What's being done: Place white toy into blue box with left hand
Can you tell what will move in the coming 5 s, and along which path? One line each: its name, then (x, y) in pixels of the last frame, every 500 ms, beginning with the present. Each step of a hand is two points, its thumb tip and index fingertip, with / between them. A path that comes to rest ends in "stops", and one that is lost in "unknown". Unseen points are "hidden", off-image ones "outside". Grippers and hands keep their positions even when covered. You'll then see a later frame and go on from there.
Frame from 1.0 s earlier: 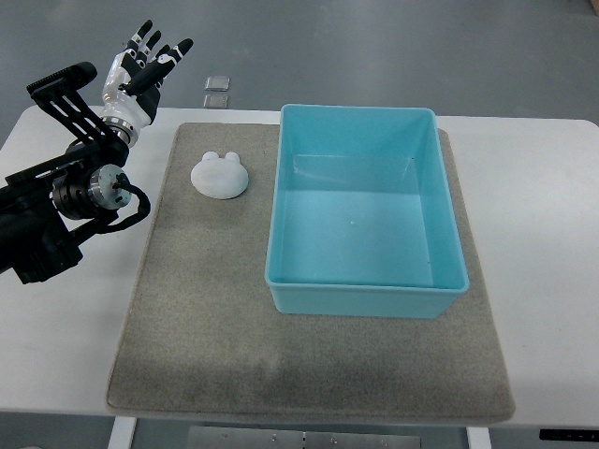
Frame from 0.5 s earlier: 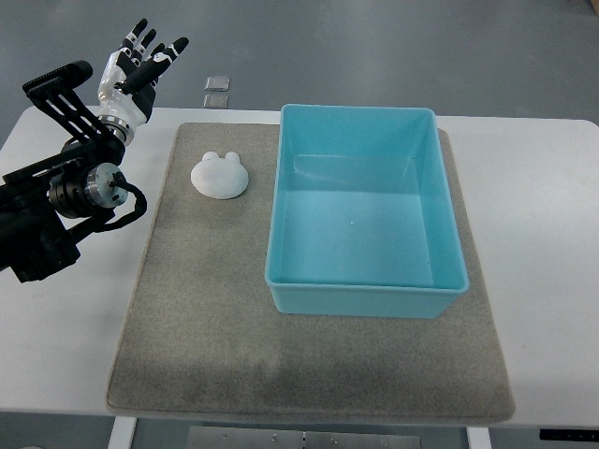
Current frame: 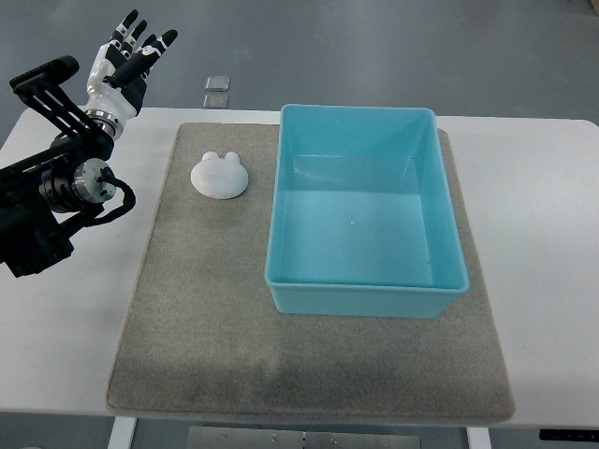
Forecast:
black and white robot hand: (175, 32)/(136, 11) (167, 38)/(128, 16) (184, 48)/(146, 11) (185, 55)/(148, 10) (191, 88)/(170, 26) (197, 121)/(191, 41) (196, 173)/(213, 95) (196, 192)/(224, 121) (205, 200)/(236, 143) (206, 199)/(234, 155) (207, 192)/(228, 163)

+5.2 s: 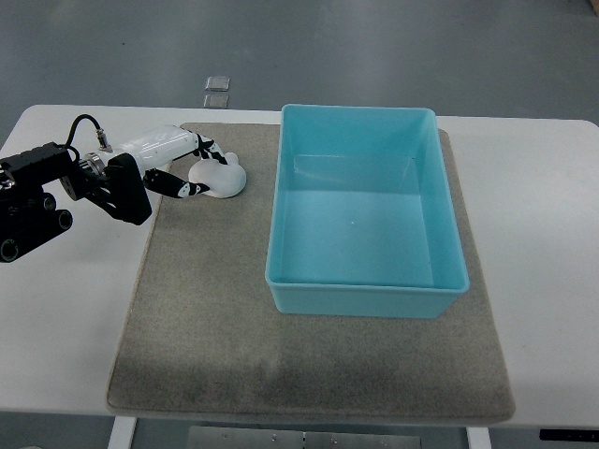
white bunny plush toy: (217, 176) (212, 148) (251, 150) (301, 162) (350, 174) (354, 201) (349, 225) (354, 225) stops
black and white robot hand: (209, 188)/(226, 164) (208, 154)/(220, 133) (242, 158)/(262, 131) (285, 174)/(315, 139) (327, 190)/(368, 146) (314, 128)/(323, 72) (278, 60)/(253, 0) (204, 32)/(172, 2) (148, 17)/(112, 11) (154, 38)/(125, 39) (160, 33)/(133, 29)

